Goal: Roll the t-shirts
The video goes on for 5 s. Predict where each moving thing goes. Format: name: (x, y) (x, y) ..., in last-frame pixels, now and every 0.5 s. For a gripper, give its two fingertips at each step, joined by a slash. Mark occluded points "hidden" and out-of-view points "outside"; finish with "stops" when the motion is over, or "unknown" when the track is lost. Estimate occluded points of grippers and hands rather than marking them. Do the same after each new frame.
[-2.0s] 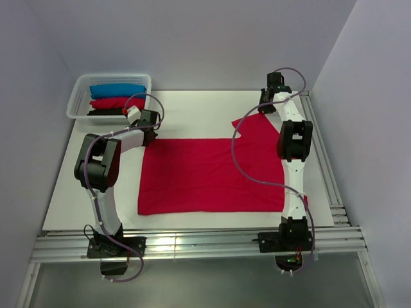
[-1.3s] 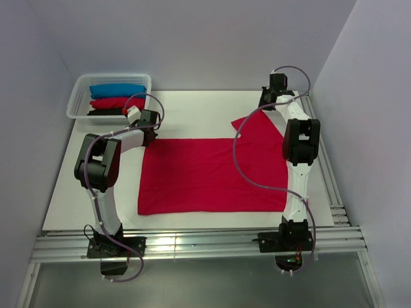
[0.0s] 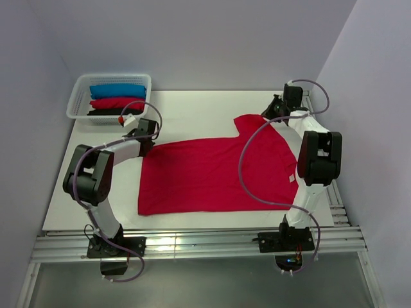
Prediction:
robot's right gripper: (263, 115)/(263, 115) (264, 121)/(264, 121) (271, 119)/(271, 119) (277, 122)/(277, 122) (282, 126)/(282, 126) (286, 126)/(286, 126) (289, 118)/(289, 118) (290, 119)/(290, 119) (290, 125)/(290, 125) (290, 134)/(290, 134) (293, 134)/(293, 134)

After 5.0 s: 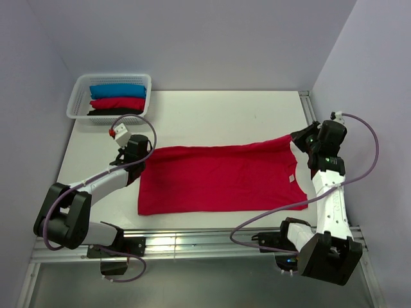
robot's left gripper: (141, 149)/(141, 149) (140, 147)/(140, 147) (139, 146)/(139, 146) (139, 152)/(139, 152) (139, 158)/(139, 158) (138, 165)/(138, 165) (138, 169)/(140, 167) (132, 171)/(139, 164) (139, 162)/(144, 158) (145, 161)/(145, 161) (141, 158)/(141, 158)
robot's right gripper: (293, 134)/(293, 134) (293, 138)/(293, 138) (294, 139)/(294, 139) (292, 151)/(292, 151) (292, 159)/(292, 159) (292, 168)/(292, 168) (292, 174)/(292, 174) (289, 168)/(293, 176) (279, 165)/(284, 171) (279, 158)/(285, 165) (266, 159)/(272, 164)

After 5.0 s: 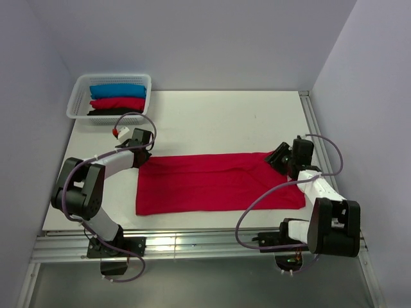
robot's right gripper: (265, 159)/(271, 164) (263, 157)/(268, 162) (264, 161)/(264, 161) (263, 157)/(263, 157) (256, 168)/(256, 168) (254, 179)/(254, 179) (249, 184)/(250, 185) (255, 179)/(255, 179) (267, 183)/(267, 183) (268, 190)/(268, 190) (273, 173)/(273, 173)

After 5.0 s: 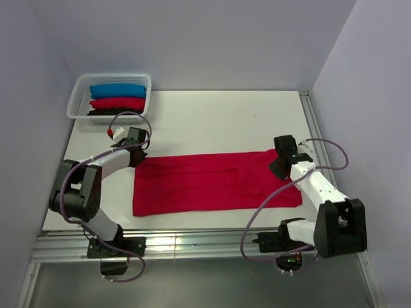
red t-shirt: (216, 182) (216, 178) (217, 174) (217, 168) (218, 164) (218, 164) (213, 167) (211, 168) (211, 168) (211, 167) (210, 162)
robot's left gripper: (137, 159)/(137, 159) (136, 158)/(136, 158) (135, 161)/(135, 161) (136, 167)/(136, 167) (145, 169)/(145, 169) (150, 176)/(150, 176) (139, 178)/(139, 178) (134, 176)/(134, 176) stops
robot's right gripper: (275, 172)/(275, 172) (279, 172)/(279, 172) (280, 159)/(280, 159) (277, 138)/(277, 138) (274, 126)/(274, 126) (269, 115)/(269, 115) (272, 111)/(276, 117) (277, 142)/(282, 149) (275, 155)/(279, 161) (277, 160)/(277, 160) (276, 147)/(276, 147)

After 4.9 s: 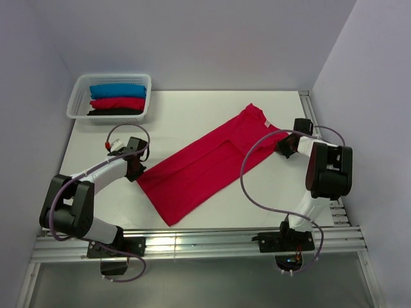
red t-shirt: (211, 164) (209, 153) (217, 151) (223, 157) (221, 163) (216, 166) stops
robot's left gripper: (136, 175)/(136, 175) (141, 175)/(141, 175) (161, 183)/(161, 183) (178, 200)/(178, 200) (185, 218)/(185, 218) (188, 225)/(188, 225) (172, 231)/(181, 226) (159, 190)/(167, 185) (169, 143)/(177, 138) (178, 134)/(185, 131) (182, 127)/(184, 126)
robot's right gripper: (276, 150)/(276, 150) (270, 131)/(270, 131) (265, 121)/(265, 121) (264, 119)/(264, 119) (251, 119)/(251, 119) (236, 114)/(236, 114) (231, 109)/(233, 111) (230, 107)/(235, 112) (232, 116)/(237, 120) (232, 117)/(237, 121) (231, 120)/(233, 121)

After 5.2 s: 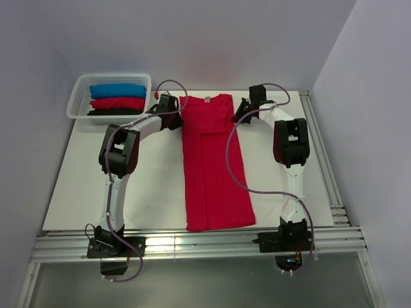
robot's left gripper: (183, 125)/(183, 125) (181, 119)/(181, 119) (170, 119)/(180, 114) (168, 165)/(179, 160) (166, 203)/(176, 198) (172, 214)/(182, 210) (174, 216)/(181, 213) (173, 221)/(180, 218) (172, 221)/(179, 218) (168, 220)/(178, 215) (166, 219)/(179, 214)
robot's right gripper: (232, 121)/(232, 121) (231, 118)/(231, 118) (229, 111)/(238, 117) (240, 155)/(249, 159) (237, 201)/(245, 204) (238, 210)/(247, 213) (241, 213)/(248, 215) (241, 215)/(245, 216) stops

